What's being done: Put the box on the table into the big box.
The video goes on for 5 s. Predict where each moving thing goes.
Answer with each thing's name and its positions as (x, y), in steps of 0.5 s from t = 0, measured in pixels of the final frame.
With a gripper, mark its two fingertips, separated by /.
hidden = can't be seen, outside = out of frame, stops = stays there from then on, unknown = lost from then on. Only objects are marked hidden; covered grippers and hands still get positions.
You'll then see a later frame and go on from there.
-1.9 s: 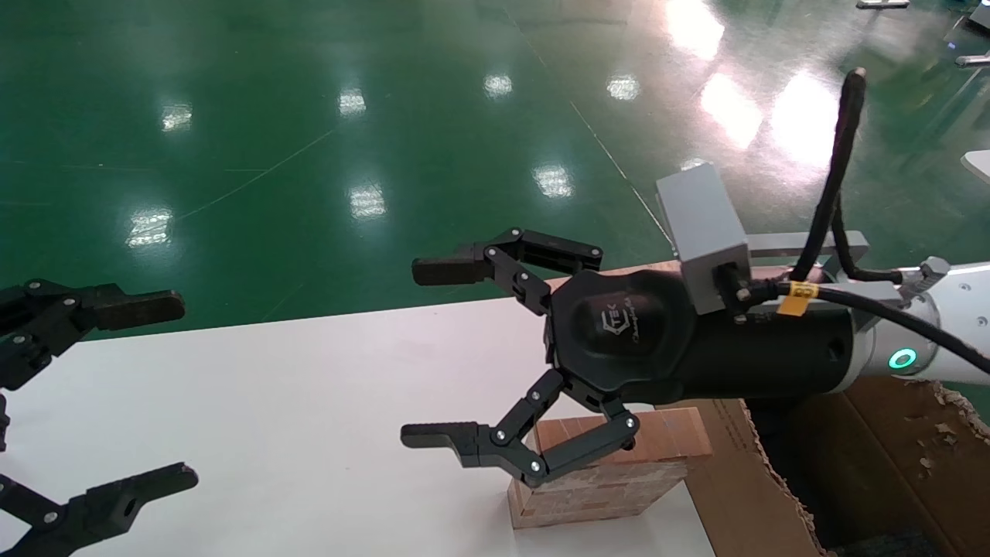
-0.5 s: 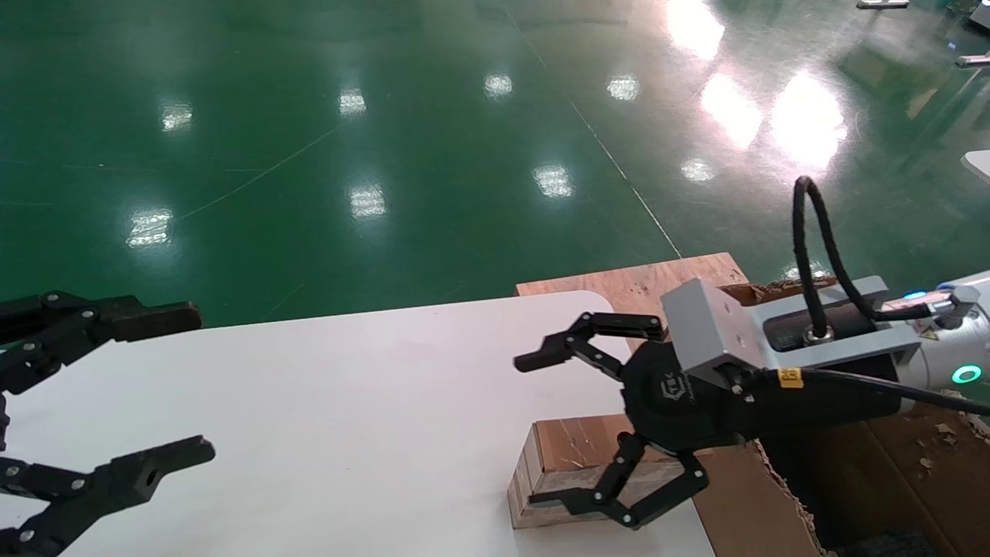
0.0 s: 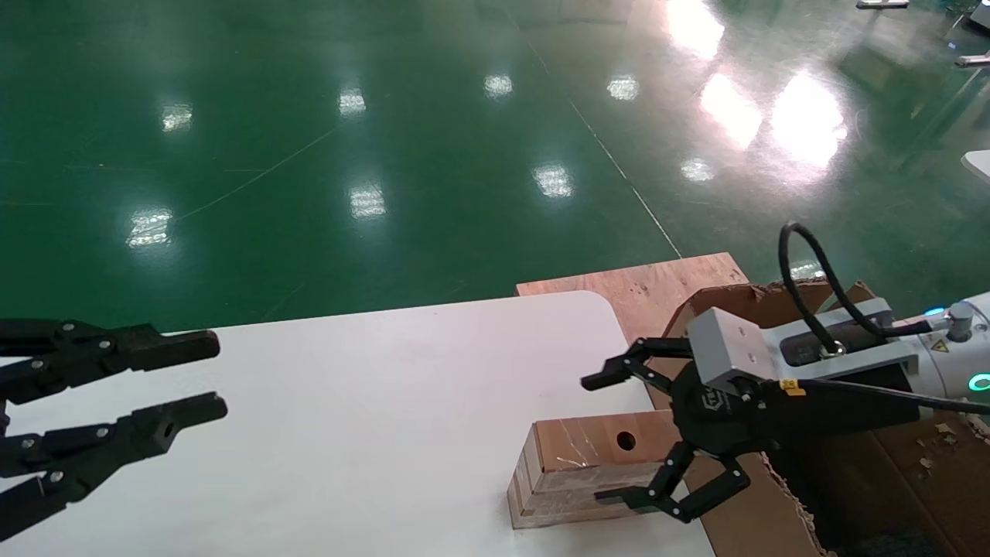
small taped cardboard box with a round hole: (603, 467) (603, 467) (603, 467) (603, 467) (603, 467) (603, 467) (603, 467) (604, 469) (599, 468) (601, 443) (731, 421)
robot's left gripper: (118, 416)/(114, 350) (123, 389)/(122, 371) (123, 383)/(123, 376) (123, 383)/(123, 376) (123, 383)/(123, 376) (123, 383)/(123, 376) (123, 387)/(122, 372) (118, 411)/(115, 352) (100, 448)/(95, 328) (86, 467)/(82, 318) (85, 469)/(81, 317)
robot's right gripper: (593, 491)/(580, 401) (603, 480)/(592, 394) (616, 484)/(603, 399) (627, 489)/(614, 407) (643, 505)/(626, 424) (654, 502)/(636, 422) (655, 500)/(638, 422) (649, 494)/(635, 430) (638, 480)/(630, 444) (628, 411)/(628, 380) (827, 286)/(838, 255)

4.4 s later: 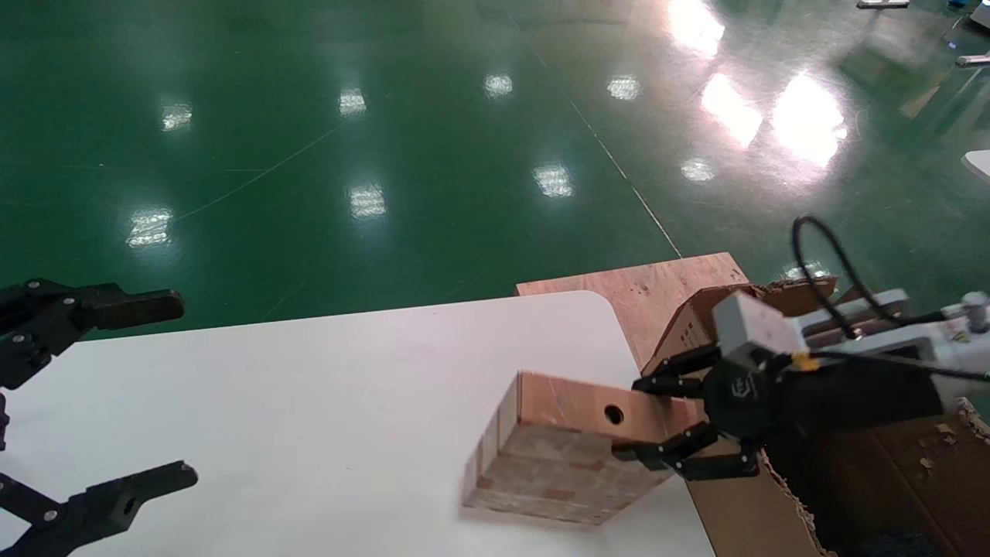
small taped cardboard box with a round hole: (575, 447) (705, 426) (834, 404) (942, 399) (952, 427) (955, 418) (954, 413) (939, 410) (924, 407) (916, 407) (916, 408)
robot's right gripper: (623, 436)/(621, 405) (764, 301)/(772, 269) outside outside outside outside outside outside (969, 415)/outside stops

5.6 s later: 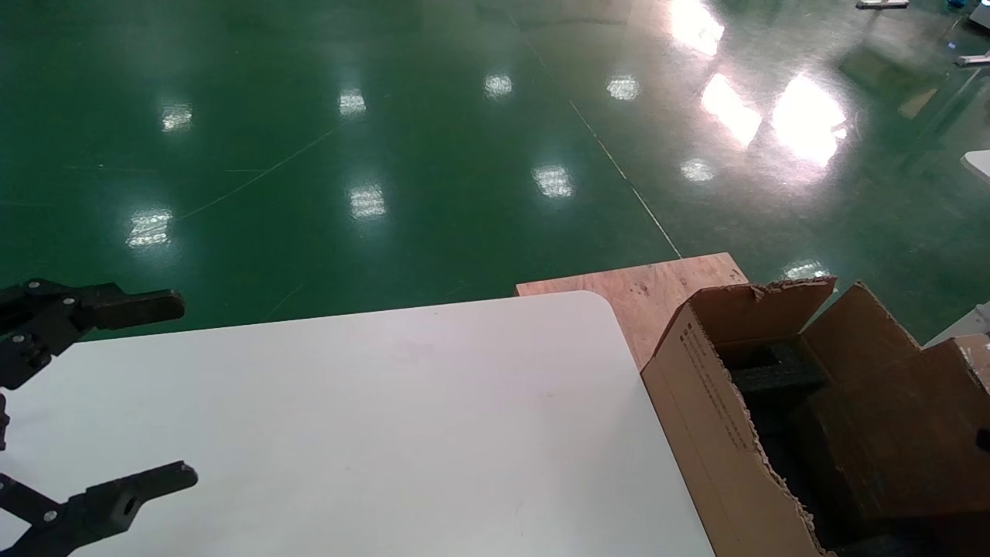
small taped cardboard box with a round hole: (925, 433) (923, 444) (922, 450) (913, 444) (897, 425) (897, 436) (898, 448) (896, 456) (894, 455) (879, 450) (840, 487)
robot's right gripper: (984, 439)/outside (984, 453)/outside (974, 457)/outside (955, 447)/(978, 446) (939, 426)/(962, 423) (932, 435)/(955, 433) (928, 452)/(950, 450) (923, 455)/(945, 452) (920, 454)/(942, 452) (918, 455)/(946, 452) (909, 453)/(955, 448)

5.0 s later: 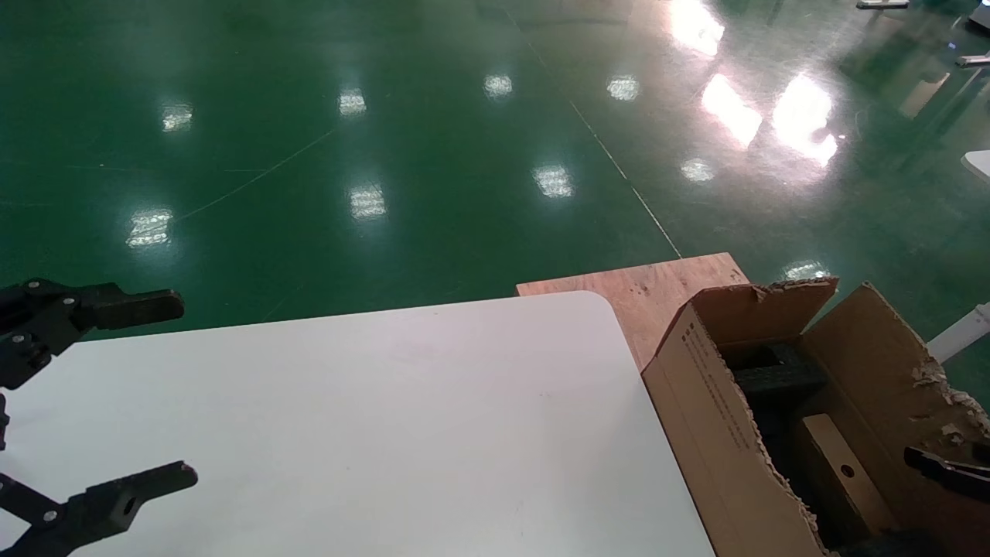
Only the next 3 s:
robot's right gripper: (909, 453)/(955, 448) (841, 400)/(888, 377) (734, 348)/(771, 303) (710, 343)/(744, 293) (684, 323)/(712, 264) (591, 325)/(607, 250) (482, 365)/(489, 269)

